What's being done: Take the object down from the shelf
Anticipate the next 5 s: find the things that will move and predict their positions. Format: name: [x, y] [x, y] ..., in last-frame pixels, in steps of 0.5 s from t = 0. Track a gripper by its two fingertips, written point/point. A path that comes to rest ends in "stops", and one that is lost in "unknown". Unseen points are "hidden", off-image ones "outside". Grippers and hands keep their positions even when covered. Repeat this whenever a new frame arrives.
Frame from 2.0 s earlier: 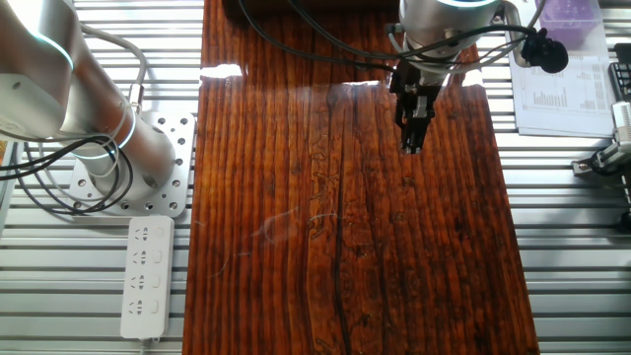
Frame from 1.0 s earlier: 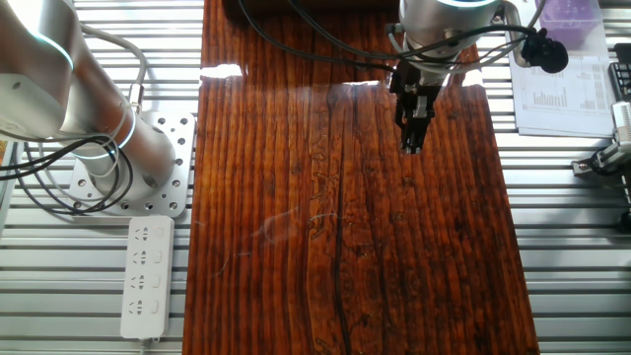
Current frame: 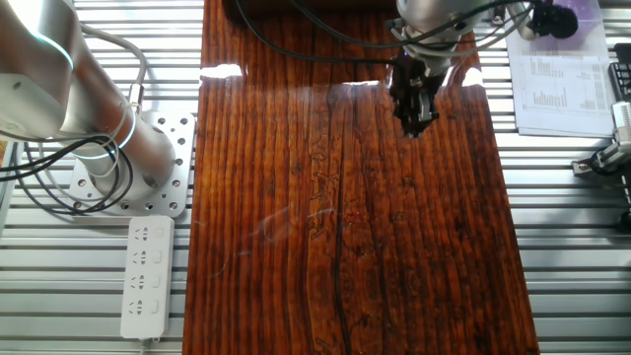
gripper: [398, 112]/[406, 137] [401, 124]/[402, 126] [401, 122]/[401, 122] [396, 101]/[396, 101] [395, 91]/[395, 91] [395, 92]/[395, 92] [394, 79]/[394, 79] [390, 49]/[390, 49] [391, 46]/[391, 46] [390, 47]/[390, 47] [388, 24]/[388, 24]

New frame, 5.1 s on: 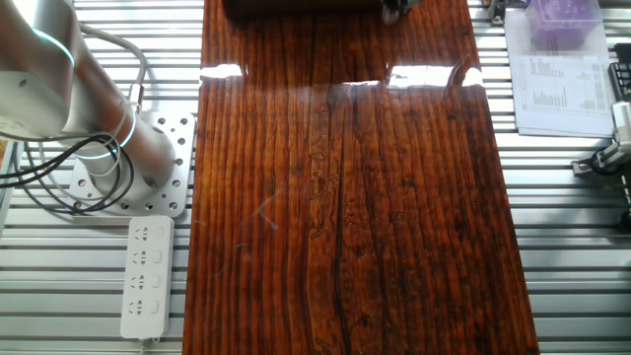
gripper: [388, 19]/[388, 19] outside outside outside outside outside outside outside outside outside outside

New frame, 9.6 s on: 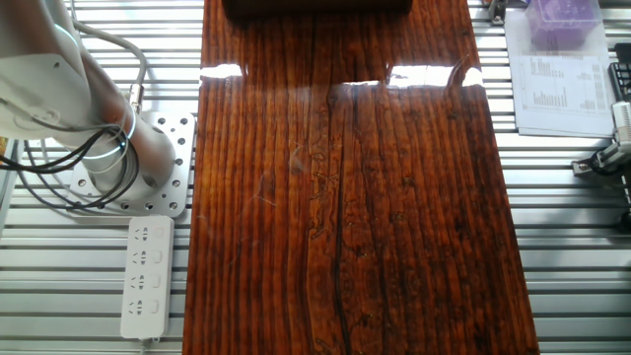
roll of clear tape: hidden hidden hidden hidden hidden hidden hidden hidden [371, 3] [369, 14] [367, 26]
gripper: outside outside outside outside outside outside outside outside [379, 12]/[380, 16] [378, 38]/[380, 42] [376, 41]/[378, 45]

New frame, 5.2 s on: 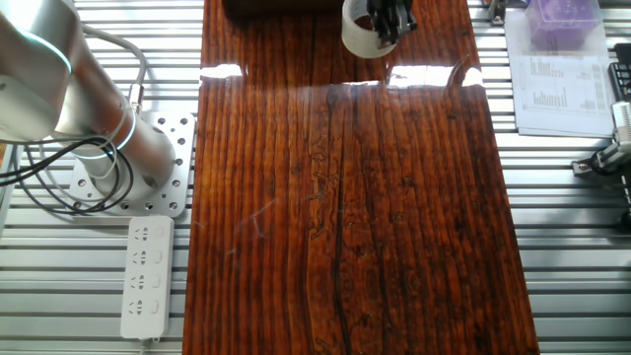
roll of clear tape: [370, 26] [377, 47] [382, 73] [383, 80] [386, 82] [393, 109] [399, 134] [397, 138] [397, 142] stops
gripper: [378, 41]/[380, 45] [386, 63]/[388, 67] [390, 93]/[392, 98] [392, 99]/[394, 104] [394, 101]/[395, 106] [405, 132]/[406, 137] [407, 153]/[408, 157] [405, 157]/[407, 162] [405, 160]/[407, 164] [405, 159]/[407, 165] [406, 152]/[409, 161]

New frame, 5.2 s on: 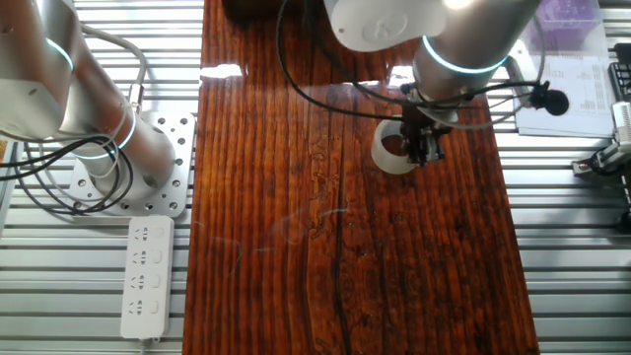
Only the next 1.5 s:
gripper: [409, 151]/[412, 160] [429, 169]/[429, 170] [429, 191]/[429, 191] [431, 191]/[431, 191]

